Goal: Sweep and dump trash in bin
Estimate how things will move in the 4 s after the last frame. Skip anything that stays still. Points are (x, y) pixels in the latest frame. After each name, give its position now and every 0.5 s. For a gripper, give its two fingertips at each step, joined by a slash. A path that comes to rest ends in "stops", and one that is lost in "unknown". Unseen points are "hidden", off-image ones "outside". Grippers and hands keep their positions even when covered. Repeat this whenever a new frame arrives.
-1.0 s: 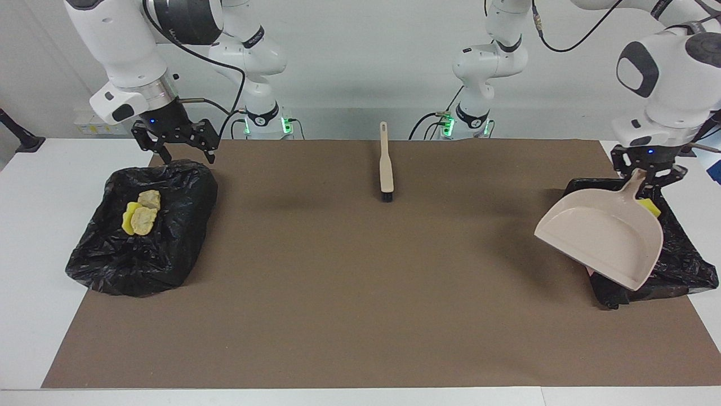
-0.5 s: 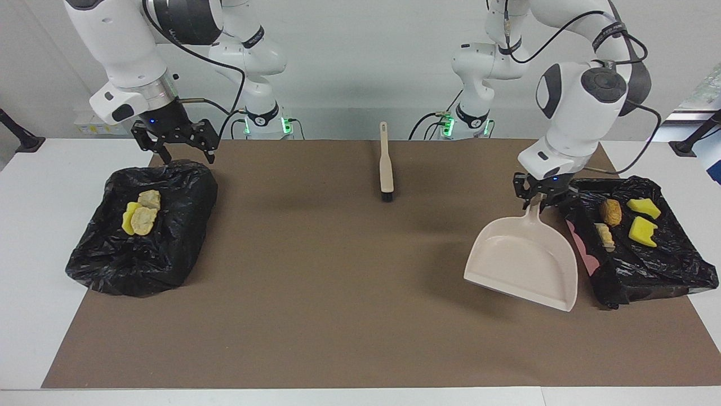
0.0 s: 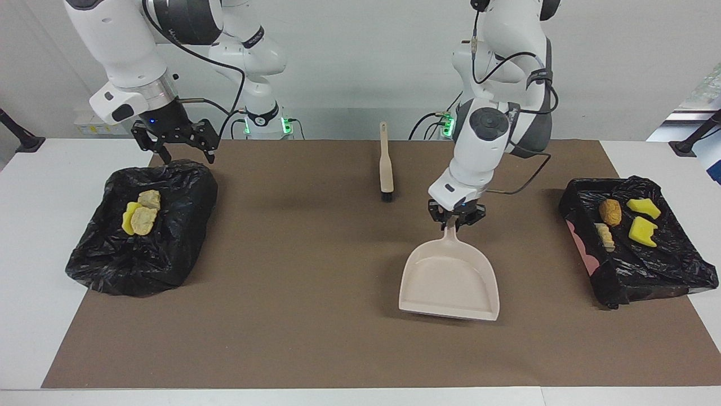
beige dustpan: (449, 279) (431, 285) (421, 288) (410, 287) stops
robot's left gripper: (443, 229)/(455, 230) (420, 237)/(431, 238) (413, 240)/(424, 241) (401, 239)/(411, 240) (402, 239)/(413, 240) (401, 240)/(424, 241) (435, 232)/(469, 233) (498, 205)/(536, 207) (565, 168)/(608, 171)

